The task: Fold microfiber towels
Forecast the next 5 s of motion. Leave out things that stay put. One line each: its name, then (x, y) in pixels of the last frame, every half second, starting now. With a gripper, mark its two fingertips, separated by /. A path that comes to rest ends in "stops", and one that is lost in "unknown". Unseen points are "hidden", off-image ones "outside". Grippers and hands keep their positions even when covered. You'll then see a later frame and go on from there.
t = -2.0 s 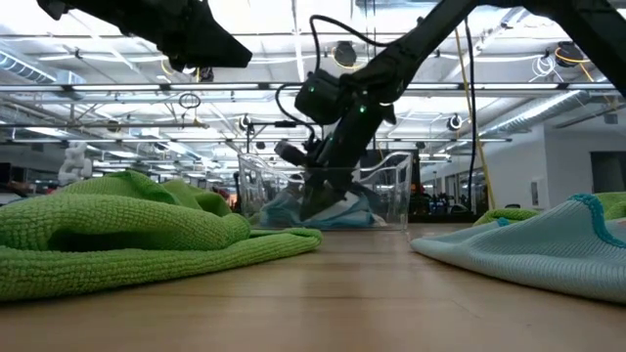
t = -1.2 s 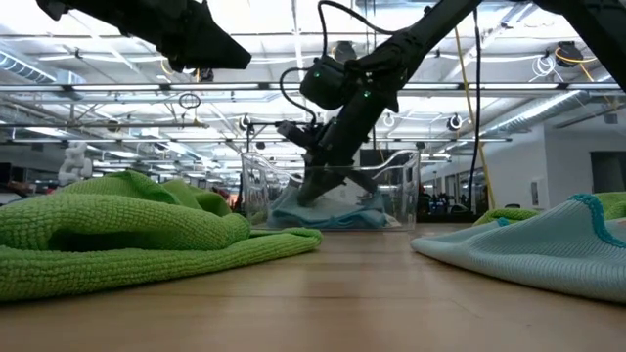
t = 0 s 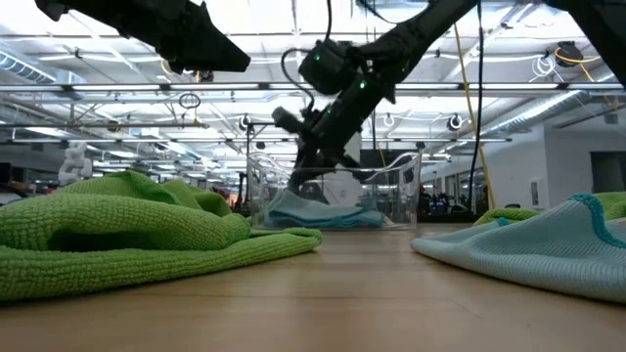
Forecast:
green microfiber towel: (117, 244) (117, 244) (117, 244) (117, 244) (117, 244) (117, 244) (132, 231) (169, 197) (205, 162) (220, 148) (207, 158)
robot's left gripper: (248, 68)/(251, 62) (249, 66)/(251, 61) (249, 66)/(251, 60) (244, 79)/(246, 74) (211, 93)/(213, 86) (171, 139)/(165, 133) (158, 185)/(140, 188) (183, 168)/(182, 168) outside outside (251, 0)/(251, 0)
robot's right gripper: (292, 189)/(292, 189) (289, 223)/(289, 223) (290, 175)/(290, 175) (344, 92)/(344, 92) (382, 76)/(382, 76) (401, 103)/(401, 103) (417, 136)/(417, 136) (419, 114)/(419, 114) (378, 90)/(377, 93) (295, 121)/(300, 130) (265, 109)/(272, 122)

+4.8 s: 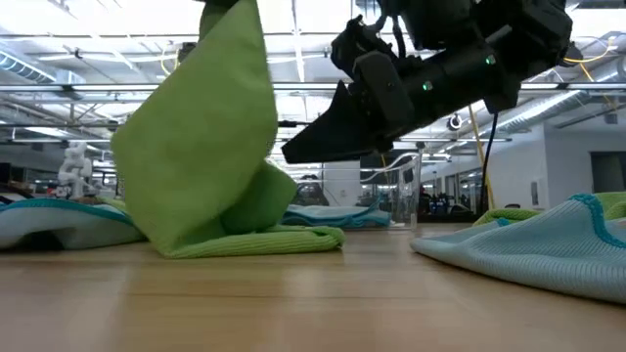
green microfiber towel: (210, 156) (202, 159) (211, 156) (256, 139) (338, 117) (446, 93) (441, 111) (436, 129) (430, 147) (393, 154) (383, 161)
robot's left gripper: (243, 2)/(243, 1) outside outside outside outside outside outside (364, 31)/outside outside outside outside
robot's right gripper: (279, 157)/(286, 162) outside/(280, 18) outside/(288, 34) (294, 20)/(290, 34) outside outside outside outside outside (438, 35)/(424, 57) (423, 76)/(413, 95)

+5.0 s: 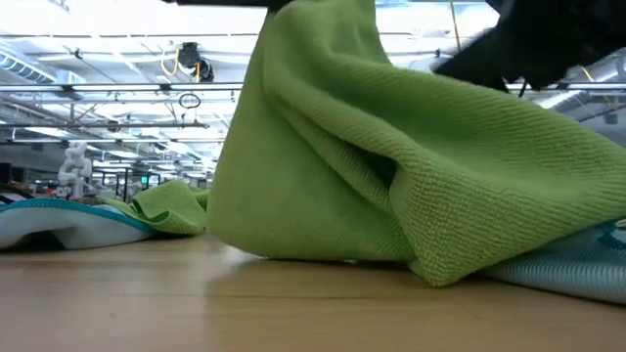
green microfiber towel: (383, 161) (389, 135) (302, 153) (252, 164) (258, 164) (264, 157) (263, 158) (261, 164) (269, 177) (285, 183) (290, 190)
robot's left gripper: outside outside outside outside outside outside outside outside (260, 56)/(264, 60) (272, 92)/(285, 83) (280, 33)/(283, 13)
robot's right gripper: (423, 76)/(413, 95) (478, 60)/(435, 98) (485, 51)/(451, 84) (431, 117)/(418, 134) (332, 187)/(335, 195) (354, 63)/(353, 85) outside/(356, 19) (323, 71)/(322, 72) (371, 60)/(371, 60) (387, 28)/(387, 28) (393, 36)/(393, 36)

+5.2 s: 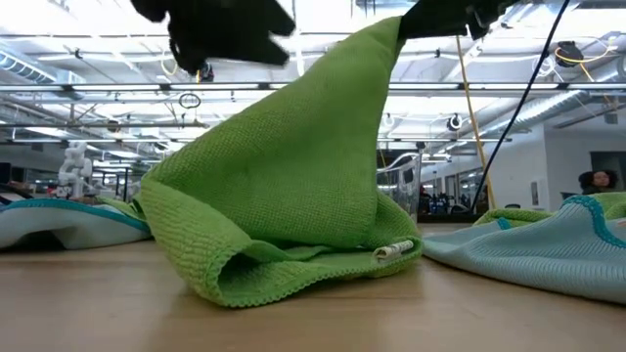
green microfiber towel: (289, 192) (301, 198) (303, 198) (303, 198) (303, 198) (305, 194) (291, 153) (266, 118) (309, 154) (320, 175) (334, 191)
robot's left gripper: (288, 67)/(292, 39) (311, 130)/(312, 133) (296, 118)/(298, 118) outside (261, 117)/(272, 106) (275, 172)/(293, 173) (240, 168)/(239, 170) (220, 37)/(220, 39) (231, 71)/(234, 79) (240, 120)/(246, 137) (265, 114)/(272, 124)
robot's right gripper: (393, 36)/(393, 36) (398, 25)/(398, 25) (418, 17)/(418, 18) (413, 24)/(412, 24) (412, 23)/(412, 23) (415, 20)/(415, 21) (418, 11)/(418, 12) outside outside (408, 18)/(408, 19) (406, 50)/(406, 51)

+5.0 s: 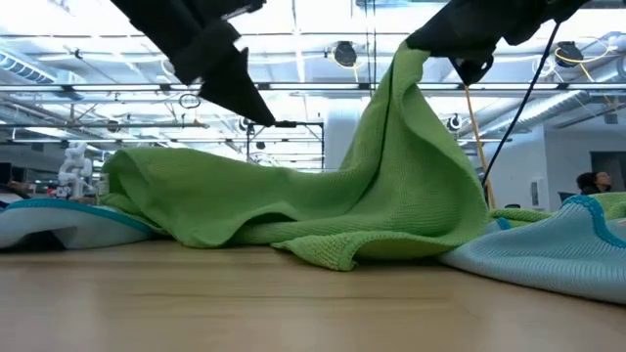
green microfiber towel: (335, 192) (335, 192) (335, 192) (334, 193) (323, 186) (286, 145) (306, 93) (367, 98) (395, 116) (415, 90) (422, 38)
robot's left gripper: (265, 112)/(272, 122) (242, 135)/(229, 152) (197, 219)/(182, 246) (210, 235)/(197, 253) (197, 200)/(197, 201) outside outside outside outside outside outside
robot's right gripper: (406, 50)/(406, 51) (405, 51)/(404, 51) (405, 51)/(405, 51) (405, 51)/(405, 51) (408, 58)/(408, 59) outside outside outside outside outside outside

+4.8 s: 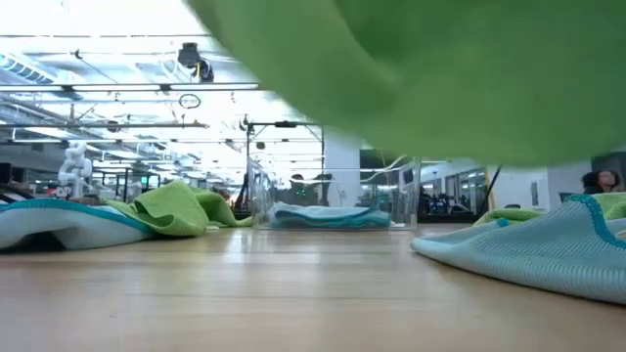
green microfiber towel: (435, 34) (401, 44) (440, 5) (363, 137) (350, 179) (349, 187) (351, 186) (352, 188) (356, 192) (363, 198) (365, 203)
robot's left gripper: outside outside outside (210, 44)/(210, 44) (229, 92)/(229, 92) (197, 122)/(197, 123) (214, 117)/(214, 118) (218, 122)/(218, 122) (209, 134)/(209, 134) (204, 162)/(204, 163) (204, 166)/(204, 166)
robot's right gripper: outside outside outside (473, 55)/(473, 55) (470, 117)/(470, 117) (489, 145)/(489, 145) (474, 128)/(474, 128) (481, 144)/(481, 144) (500, 150)/(500, 150) (517, 159)/(517, 160) (539, 187)/(538, 187)

